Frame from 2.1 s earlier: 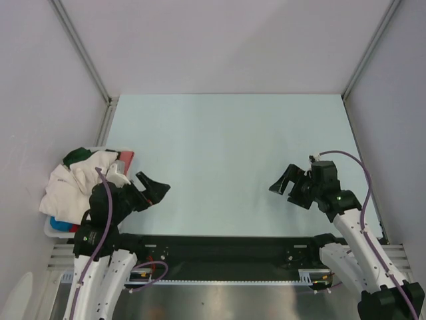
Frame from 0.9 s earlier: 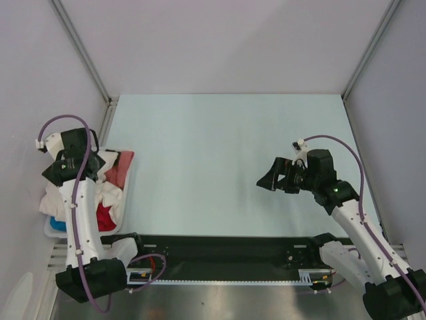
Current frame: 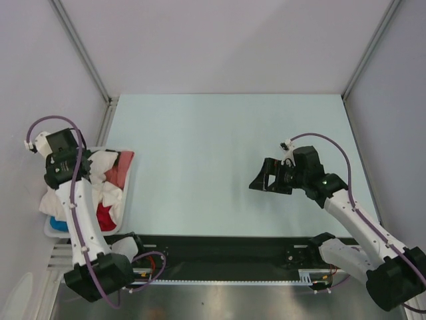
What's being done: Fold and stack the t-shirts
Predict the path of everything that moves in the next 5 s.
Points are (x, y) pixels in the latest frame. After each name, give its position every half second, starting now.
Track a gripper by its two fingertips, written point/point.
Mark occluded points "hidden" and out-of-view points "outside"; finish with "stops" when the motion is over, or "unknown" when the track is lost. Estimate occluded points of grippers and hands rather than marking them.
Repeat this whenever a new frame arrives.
cream t-shirt with green sleeves: (75, 185) (92, 126) (139, 152) (186, 178) (227, 202) (222, 202) (222, 202) (228, 186) (231, 169) (232, 160) (230, 168)
robot's left gripper: (77, 171)/(77, 171) (75, 85)/(75, 85) (182, 28)/(182, 28) (209, 108)/(209, 108) (155, 170)/(173, 165) (191, 179)/(206, 181) (197, 175)/(201, 176) (185, 136)/(185, 136) (164, 107)/(164, 107) (167, 95)/(167, 95) (167, 141)/(181, 140)
robot's right gripper: (250, 186)/(267, 189) (244, 185)/(261, 187) (244, 176)/(263, 178) (251, 175)/(271, 177) (254, 183)/(273, 187) (263, 186)/(276, 190) (266, 188)/(272, 189) (286, 160)/(286, 160) (315, 132)/(315, 132) (314, 142)/(314, 142) (294, 173)/(294, 173)

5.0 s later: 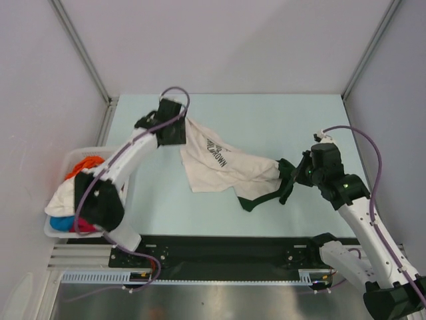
robot's left gripper: (167, 141)/(181, 141) (181, 184)/(193, 182) (193, 184)/(200, 183) (196, 182)/(196, 182) (181, 182)/(185, 180) (170, 199)/(189, 192) (185, 197)/(199, 193) (194, 193)/(200, 190) (161, 184)/(172, 178) (169, 204)/(178, 198) (172, 214)/(181, 207)
robot's right gripper: (294, 173)/(294, 173) (286, 176)/(286, 176) (287, 175)/(287, 175) (289, 176)/(289, 176) (286, 177)/(286, 177) (284, 178)/(284, 178) (280, 179)/(280, 179) (248, 200)/(253, 199) (217, 207)/(223, 205) (197, 202)/(197, 202) (192, 202)/(192, 202)

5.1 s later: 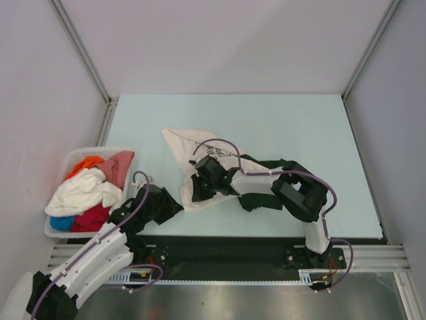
cream t-shirt with green sleeves: (224, 172) (224, 172) (224, 172) (224, 172) (224, 172) (224, 172) (224, 172) (224, 172) (224, 172) (227, 170) (257, 157)
robot's left gripper: (173, 214)/(182, 208) (178, 214)/(187, 206) (183, 217)/(188, 207) (182, 213)/(186, 204) (183, 213)/(187, 206) (186, 210)/(186, 209) (183, 209)/(183, 209) (184, 209)/(184, 209) (184, 209)/(184, 209) (184, 199)/(184, 199) (172, 129)/(172, 129)
robot's right gripper: (193, 200)/(193, 200) (224, 175)/(230, 174) (250, 179)/(257, 180) (259, 186)/(266, 187) (263, 189)/(270, 191) (268, 189)/(279, 194) (289, 204)/(292, 207) (280, 202)/(286, 207) (277, 202)/(281, 205) (286, 195)/(286, 195) (336, 104)/(336, 104)

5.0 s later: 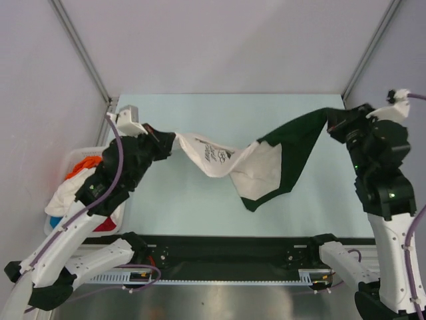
cream t-shirt with green sleeves: (258, 159) (240, 135) (237, 169) (251, 165) (251, 149) (244, 161) (237, 172) (249, 158) (261, 122) (243, 141) (260, 146)
robot's left gripper: (174, 134)/(174, 134) (100, 83)/(100, 83) (58, 78)/(58, 78) (106, 61)/(106, 61) outside (52, 54)/(52, 54) (171, 63)/(171, 63) (187, 88)/(187, 88) (154, 42)/(154, 42) (83, 57)/(83, 57) (139, 46)/(139, 46)
robot's right gripper: (331, 109)/(331, 109) outside outside outside outside outside (323, 54)/(323, 54) (347, 86)/(347, 86) (383, 27)/(383, 27) outside outside

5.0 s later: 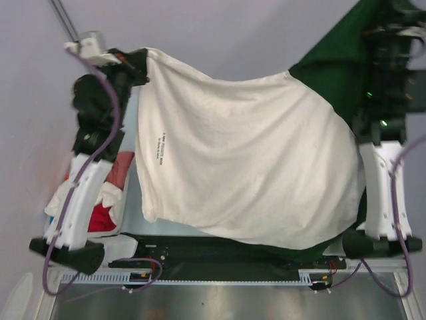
cream t-shirt with green sleeves: (263, 145) (243, 178) (240, 166) stops
robot's left gripper: (146, 48)/(146, 48) (190, 110)/(190, 110) (179, 94)/(179, 94) (182, 98)/(182, 98) (179, 97)/(180, 96) (163, 101)/(173, 90) (161, 141)/(173, 132) (149, 159)/(160, 151) (151, 161)/(161, 154) stops
robot's right gripper: outside (297, 88)/(297, 88) (295, 93)/(295, 93) (300, 92)/(300, 92) (298, 89)/(299, 89) (305, 90)/(315, 98) (277, 145)/(290, 153) (259, 215)/(273, 218) (259, 244)/(272, 248) (270, 234)/(277, 238) (278, 235)/(278, 235)

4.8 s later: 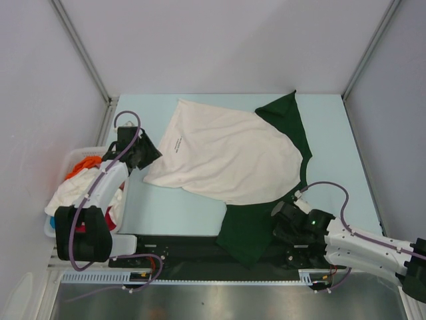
robot's left gripper: (152, 161)/(160, 155) (149, 164)/(161, 157) (149, 177)/(160, 169) (152, 182)/(158, 178) (153, 186)/(160, 182) (150, 189)/(150, 189) (147, 191)/(147, 191) (145, 188)/(146, 187) (148, 180)/(156, 174) (167, 158)/(178, 153) (186, 125)/(195, 121)
robot's right gripper: (274, 235)/(274, 235) (283, 224)/(283, 224) (295, 219)/(295, 219) (301, 213)/(301, 213) (302, 213)/(302, 213) (302, 213)/(302, 213) (301, 215)/(301, 215) (296, 217)/(296, 217) (283, 217)/(290, 221) (286, 181)/(301, 191) (306, 144)/(311, 147)

